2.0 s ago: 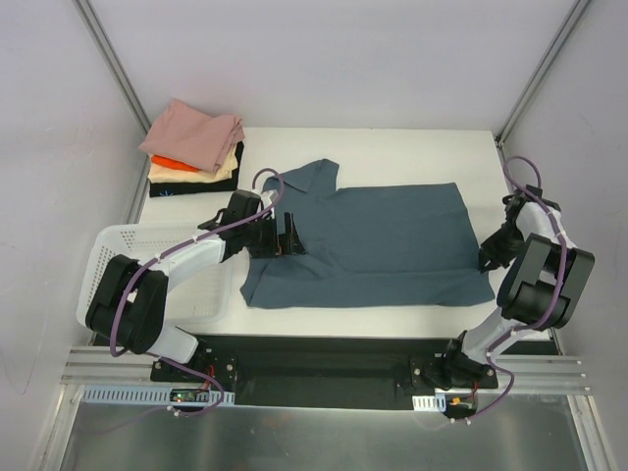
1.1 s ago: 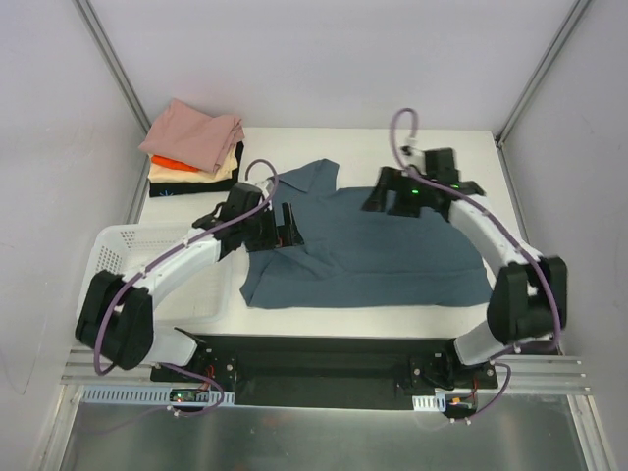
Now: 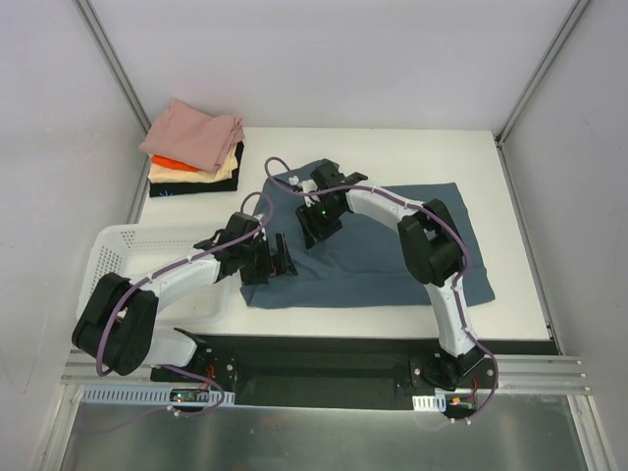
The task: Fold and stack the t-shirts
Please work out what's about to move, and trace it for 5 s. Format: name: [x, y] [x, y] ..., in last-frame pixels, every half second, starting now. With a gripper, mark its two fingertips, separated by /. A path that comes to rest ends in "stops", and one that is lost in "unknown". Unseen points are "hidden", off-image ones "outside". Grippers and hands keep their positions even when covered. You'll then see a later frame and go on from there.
robot's left gripper: [269, 280]/[297, 273] [269, 282]/[297, 274] [270, 282]/[298, 274] [270, 282]/[298, 274] [270, 282]/[298, 274] [270, 282]/[298, 275] [270, 283]/[297, 275] [270, 283]/[297, 275] [270, 283]/[297, 276] [271, 285]/[298, 278] [287, 254]/[313, 247]
robot's right gripper: [308, 248]/[320, 241] [311, 250]/[312, 250] [318, 243]/[318, 243] [328, 236]/[328, 236] [327, 234]/[353, 220] [345, 219]/[363, 223] [338, 238]/[348, 240] [344, 238]/[344, 238] [345, 229]/[357, 230] [345, 223]/[376, 224] [314, 237]/[336, 245]

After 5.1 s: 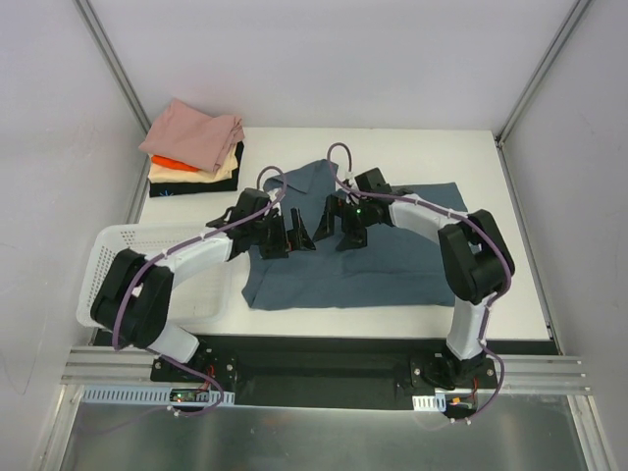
blue t-shirt: [365, 242] [365, 242] [368, 254] [368, 254] [367, 256] [363, 259] stops
robot's left gripper: [289, 255]/[315, 248] [289, 272]/[315, 265] [269, 287]/[296, 279] [291, 255]/[320, 250] [290, 265]/[320, 261] [279, 268]/[308, 261] [282, 217]/[313, 212] [285, 185]/[313, 190] [291, 195]/[310, 200] [294, 201]/[306, 205] [295, 196]/[300, 198]
robot's right gripper: [314, 240]/[337, 248] [319, 242]/[342, 252] [328, 253]/[354, 260] [400, 216]/[428, 230] [401, 262]/[425, 281] [403, 274]/[426, 295] [441, 215]/[469, 236] [452, 226]/[482, 246] [449, 231]/[480, 250] [445, 233]/[476, 252] [443, 235]/[473, 253]

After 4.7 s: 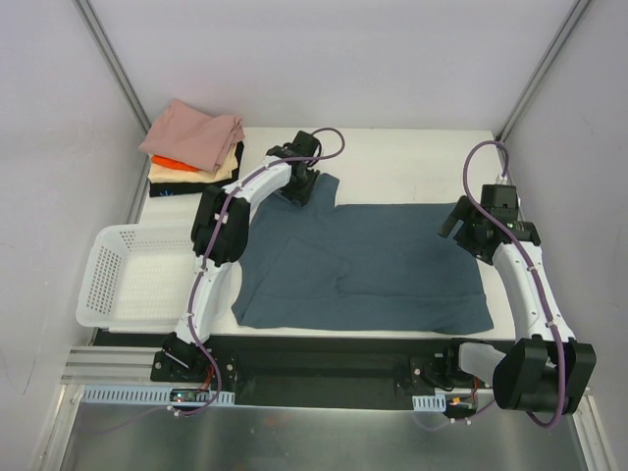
blue t-shirt: [359, 262] [359, 262] [359, 262] [359, 262] [359, 262] [359, 262] [359, 265] [361, 269] [363, 273] [364, 277] [363, 283]
robot's left gripper: [293, 199]/[303, 203] [296, 196]/[297, 196] [295, 195]/[296, 195] [294, 195]/[295, 195] [293, 192]/[294, 193] [292, 194]/[293, 194] [282, 196]/[283, 196] [268, 225]/[269, 226] [260, 230]/[261, 230] [248, 251]/[249, 251] [247, 270]/[248, 270]
robot's right gripper: [444, 234]/[474, 253] [443, 236]/[474, 254] [452, 202]/[478, 220] [450, 188]/[469, 197] [456, 204]/[462, 207] [460, 206]/[460, 206] [452, 212]/[452, 212] [463, 214]/[463, 214] [469, 211]/[469, 211] [475, 220]/[475, 220] [477, 228]/[477, 228]

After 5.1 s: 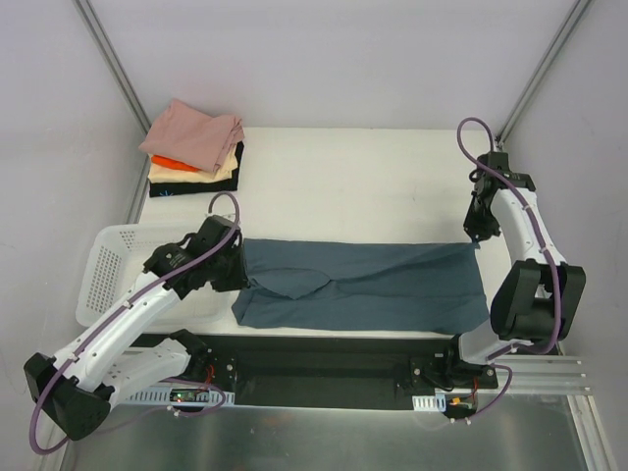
blue t-shirt: [362, 286] [362, 286] [362, 287] [362, 287] [383, 258] [379, 251] [362, 252] [361, 249] [361, 249] [360, 247] [354, 235]
white plastic basket: [156, 277] [140, 274] stops
robot's left gripper: [247, 285]/[248, 285] [228, 309]/[265, 304] [260, 282]/[295, 280] [281, 284]/[313, 281] [320, 206]/[346, 196] [347, 179]/[366, 162] [333, 165]/[349, 148] [323, 144]/[343, 129] [318, 202]/[341, 190] [335, 227]/[359, 215] [340, 205]/[362, 191]
robot's right gripper: [477, 239]/[478, 240] [459, 247]/[494, 257] [433, 223]/[466, 236] [400, 251]/[425, 266] [397, 250]/[420, 267] [364, 288]/[389, 298] [357, 274]/[387, 275] [348, 237]/[380, 235] [359, 254]/[389, 254] [362, 279]/[393, 281] [352, 269]/[381, 272]

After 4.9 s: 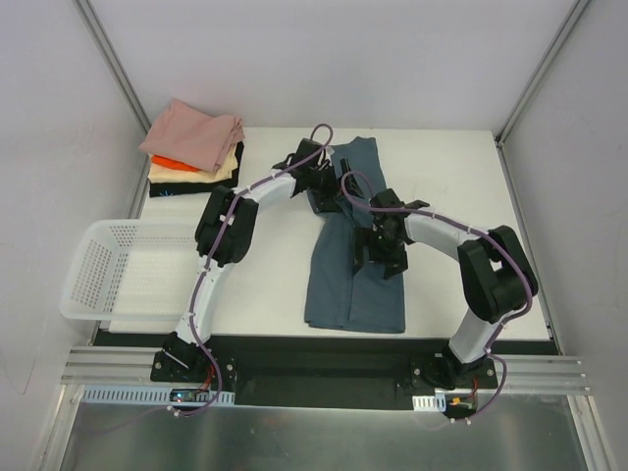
blue t-shirt: [355, 238] [347, 224] [347, 224] [347, 224] [347, 224] [347, 224] [347, 224] [346, 239] [345, 251] [346, 244] [346, 226]
robot's left gripper: [341, 209]/[363, 195] [330, 206]/[353, 196] [309, 239]/[335, 234] [287, 308]/[313, 299] [300, 314]/[310, 311] [309, 313]/[310, 312] [309, 313]/[310, 312] [303, 330]/[304, 330] [306, 330]/[307, 329] [315, 310]/[316, 310] [317, 258]/[318, 258]
robot's right gripper: [354, 273]/[384, 276] [360, 243]/[391, 245] [411, 242]/[446, 250] [388, 288]/[420, 294] [380, 302]/[408, 310] [382, 306]/[401, 312] [388, 311]/[390, 312] [377, 336]/[377, 336] [379, 337]/[379, 337] [381, 303]/[381, 303] [384, 265]/[385, 266]

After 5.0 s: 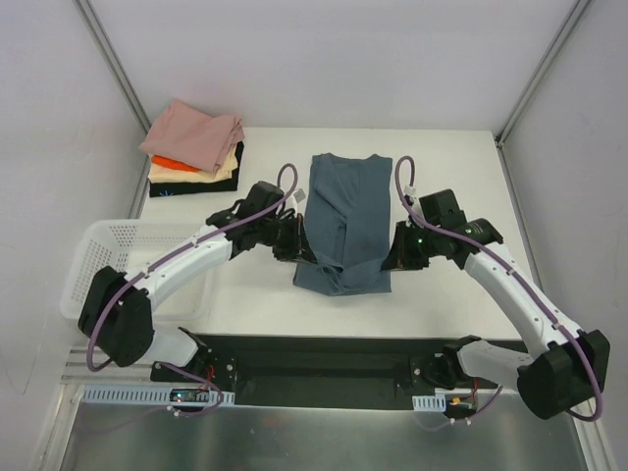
blue t-shirt: [346, 227] [347, 220] [347, 217] [347, 217] [347, 217] [347, 217] [347, 217] [347, 217] [347, 218] [346, 220] [340, 246]
robot's left gripper: [316, 261]/[317, 261] [319, 227]/[319, 227] [320, 213]/[321, 213] [314, 216]/[323, 212] [299, 223]/[324, 214] [281, 250]/[308, 242] [290, 264]/[308, 256] [302, 264]/[303, 263] [303, 264]/[304, 263] [301, 267]/[302, 267] [289, 277]/[289, 277]
robot's right gripper: [384, 268]/[385, 268] [390, 236]/[390, 236] [391, 219]/[391, 220] [386, 217]/[393, 220] [382, 215]/[410, 225] [393, 244]/[421, 256] [385, 263]/[411, 275] [380, 267]/[405, 279] [385, 275]/[391, 278] [383, 280]/[383, 280] [384, 300]/[384, 300]

